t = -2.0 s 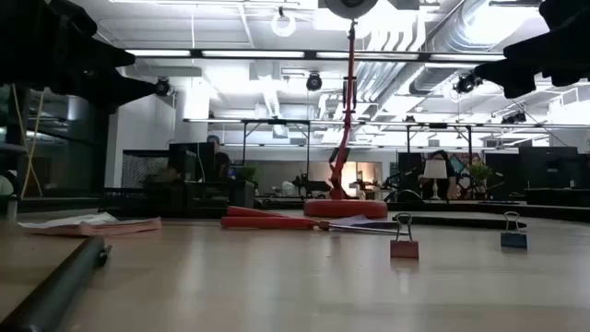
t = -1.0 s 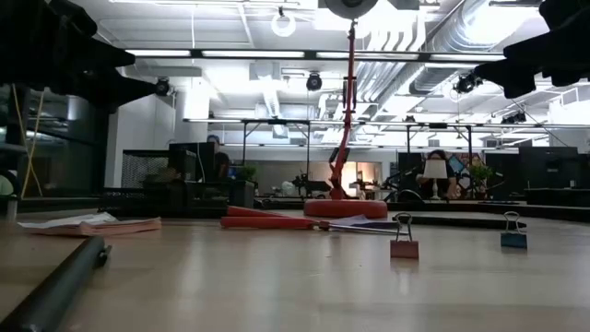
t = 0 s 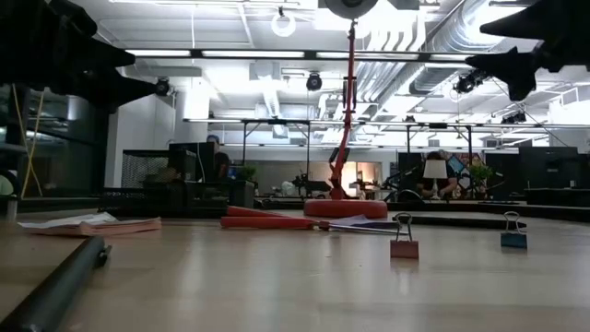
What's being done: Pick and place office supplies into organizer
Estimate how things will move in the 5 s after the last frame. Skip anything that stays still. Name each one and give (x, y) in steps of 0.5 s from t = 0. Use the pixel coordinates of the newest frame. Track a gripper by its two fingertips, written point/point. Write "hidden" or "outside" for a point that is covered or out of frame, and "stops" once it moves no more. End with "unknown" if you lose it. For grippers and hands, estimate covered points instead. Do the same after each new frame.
robot's right gripper: (476, 32)/(464, 61) (470, 42)/(462, 68) (462, 57)/(447, 88) (444, 7)/(424, 58) (420, 92)/(427, 107) (444, 126)/(454, 131) (512, 116)/(523, 119) (564, 152)/(578, 161) (535, 194)/(548, 208) (500, 187)/(515, 201) (502, 224)/(517, 232)

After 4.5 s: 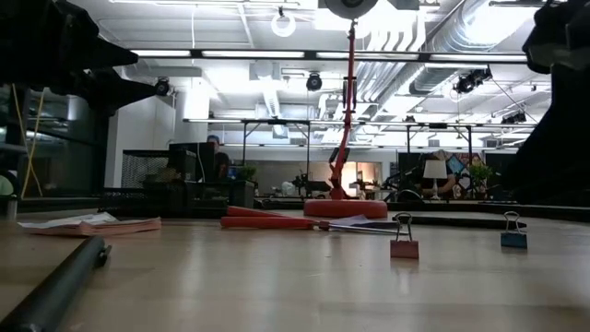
blue binder clip: (513, 233) (513, 233) (513, 233) (513, 233) (516, 233) (473, 218) (376, 198) (295, 162) (256, 115) (211, 105) (165, 136)
robot's left gripper: (156, 86)/(138, 56) (156, 86)/(138, 56) (156, 86)/(138, 56) (156, 85)/(138, 56) (157, 84)/(138, 57) (157, 84)/(138, 57) (154, 76)/(136, 44) (146, 83)/(130, 56) (145, 85)/(130, 57) (147, 80)/(132, 51) (144, 56)/(123, 18)
robot's right gripper: (500, 187)/(515, 201) (502, 224)/(517, 232) (502, 234)/(517, 239) (498, 234)/(509, 238) (508, 240)/(509, 240) (467, 226)/(467, 226) (359, 210)/(359, 210) (279, 167)/(280, 167) (245, 111)/(245, 112) (205, 97)/(205, 97) (150, 136)/(151, 136)

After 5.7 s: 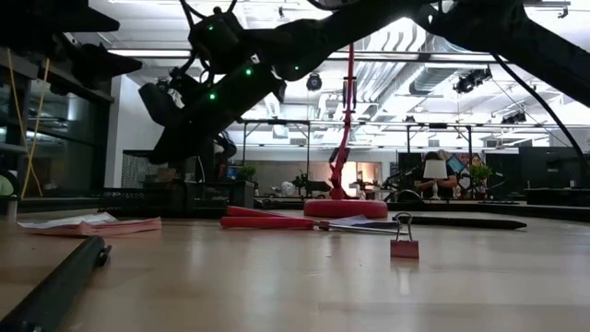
robot's left gripper: (141, 61)/(120, 25) (141, 62)/(119, 27) (140, 66)/(119, 32) (140, 67)/(119, 33) (141, 65)/(120, 30) (140, 66)/(120, 31) (140, 66)/(119, 32) (141, 66)/(120, 32) (146, 77)/(130, 46) stops
robot's right gripper: (153, 161)/(154, 161) (147, 157)/(160, 161) (133, 177)/(149, 179) (87, 185)/(110, 184) (45, 168)/(80, 165) (100, 33)/(125, 36) outside (318, 72)/(318, 93) (352, 116)/(355, 140) (378, 133)/(380, 159) (406, 142)/(404, 162)

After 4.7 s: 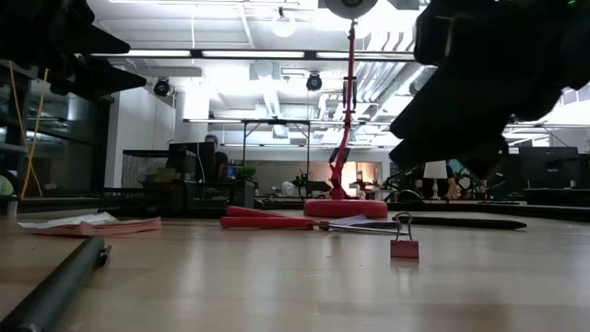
pink binder clip: (404, 241) (404, 241) (404, 241) (404, 241) (404, 241) (403, 239) (358, 208) (296, 164) (235, 120) (199, 126) (170, 145)
robot's left gripper: (145, 77)/(130, 47) (145, 78)/(130, 48) (145, 79)/(129, 49) (145, 80)/(129, 50) (145, 80)/(129, 50) (145, 80)/(129, 50) (145, 80)/(129, 50) (145, 78)/(130, 49) (146, 76)/(130, 45) (149, 51)/(133, 15) (144, 38)/(127, 3)
robot's right gripper: (392, 137)/(392, 160) (403, 150)/(403, 171) (391, 169)/(393, 186) (394, 222)/(397, 231) (397, 243)/(400, 248) (399, 245)/(399, 247) (346, 212)/(346, 213) (274, 167)/(274, 168) (227, 121)/(227, 121) (201, 90)/(201, 91) (158, 136)/(158, 136)

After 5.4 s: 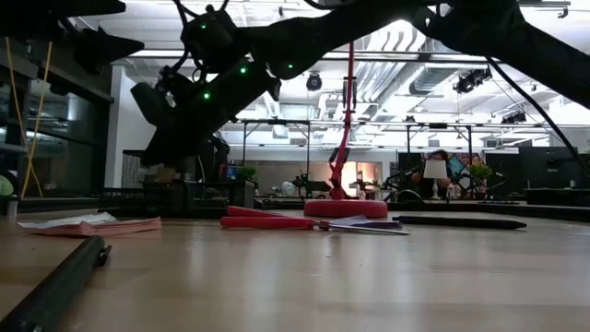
robot's left gripper: (144, 41)/(126, 6) (144, 42)/(126, 6) (143, 46)/(126, 11) (142, 52)/(125, 18) (142, 53)/(125, 20) (145, 56)/(128, 25) (148, 59)/(133, 29) stops
robot's right gripper: (145, 162)/(146, 162) (151, 164)/(162, 166) (120, 167)/(141, 172) (44, 210)/(84, 213) (173, 112)/(196, 128) (407, 80)/(409, 96) (429, 100)/(435, 111) (421, 116)/(427, 122) (495, 114)/(490, 131) outside outside

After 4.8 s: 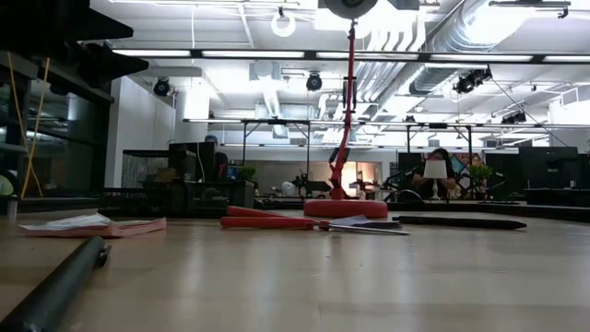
yellow sticky note pad: hidden hidden hidden hidden (563, 206) (404, 149) (312, 123) (221, 130) (171, 146) (159, 167) (161, 172)
robot's left gripper: (148, 61)/(133, 31) (148, 62)/(133, 33) (148, 62)/(133, 33) (148, 62)/(133, 33) (148, 62)/(133, 33) (148, 62)/(133, 32) (145, 33)/outside (144, 39)/(133, 9) stops
robot's right gripper: outside outside outside outside outside (383, 146)/(384, 147) (305, 119)/(306, 120) (211, 142)/(212, 142) (155, 148)/(157, 148) (151, 163)/(154, 163) (142, 161)/(156, 162)

